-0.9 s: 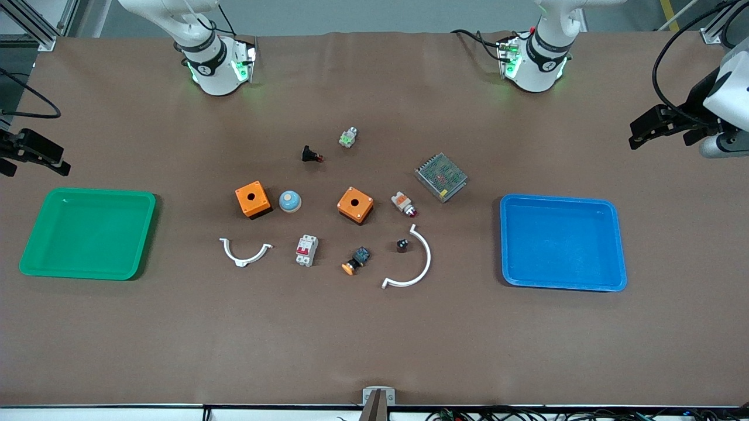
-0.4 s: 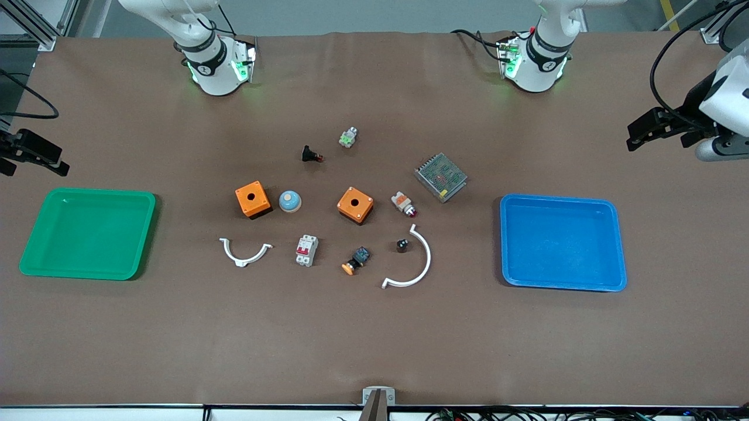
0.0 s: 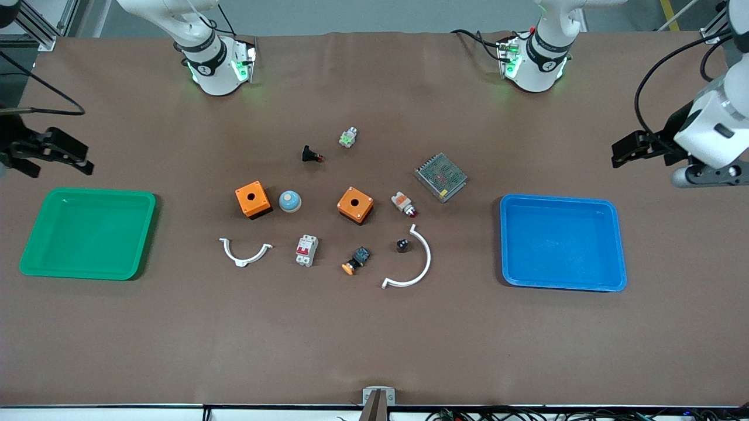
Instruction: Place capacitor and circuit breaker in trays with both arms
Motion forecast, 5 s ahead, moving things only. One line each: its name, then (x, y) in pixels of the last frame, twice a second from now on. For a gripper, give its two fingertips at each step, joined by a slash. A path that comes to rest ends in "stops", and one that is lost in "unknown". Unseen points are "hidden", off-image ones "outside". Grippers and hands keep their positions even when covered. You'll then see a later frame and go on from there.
white and red circuit breaker: (307, 250) (307, 250) (307, 250) (307, 250) (307, 250) (307, 250) (307, 250) (307, 250) (247, 238) (160, 222) (71, 225)
small black capacitor: (401, 246) (401, 246) (401, 246) (401, 246) hidden hidden hidden (486, 271) (523, 264) (574, 253) (565, 239)
robot's left gripper: (615, 164)/(663, 162) (546, 210)/(589, 209) (463, 257)/(500, 253) (412, 258)/(439, 249) (396, 254)/(416, 244) (396, 247)/(407, 242) (403, 254)/(413, 249) (467, 266)/(477, 259) (540, 270)/(550, 263) (573, 251)/(583, 244) (563, 238)/(572, 232)
robot's right gripper: (41, 173)/(91, 171) (127, 180)/(172, 181) (179, 196)/(222, 194) (245, 224)/(284, 223) (270, 242)/(304, 243) (282, 249)/(313, 252) (290, 250)/(312, 252) (297, 250)/(310, 251) (268, 236)/(283, 237) (144, 226)/(160, 227) (55, 228)/(71, 227)

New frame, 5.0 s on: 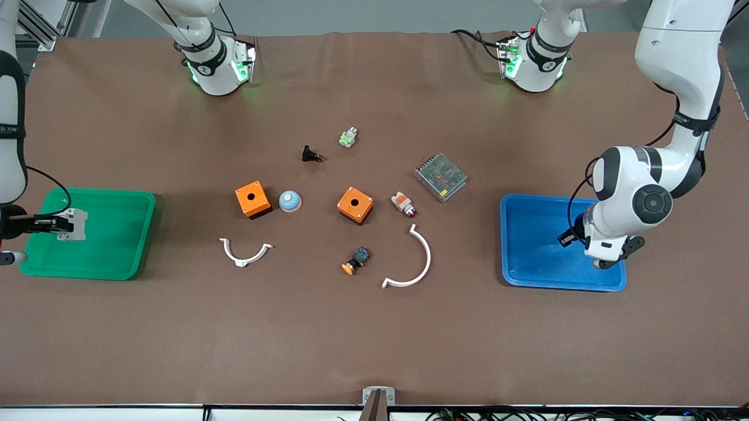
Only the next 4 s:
white and red circuit breaker: (71, 225) (78, 235) (81, 241) stops
robot's left gripper: (563, 238)/(572, 232) (560, 236)/(570, 230) (568, 250)/(595, 234) (624, 238)/(662, 224) (646, 220)/(691, 207) (658, 189)/(707, 178) (647, 162)/(696, 153) (640, 159)/(688, 152) (635, 159)/(683, 154)
robot's right gripper: (55, 228)/(71, 227) (62, 238)/(76, 237) (66, 243)/(80, 243) (35, 233)/(69, 232) (22, 183)/(62, 183) (66, 157)/(111, 158) (37, 161)/(85, 163) (31, 162)/(79, 164) (26, 161)/(76, 163)

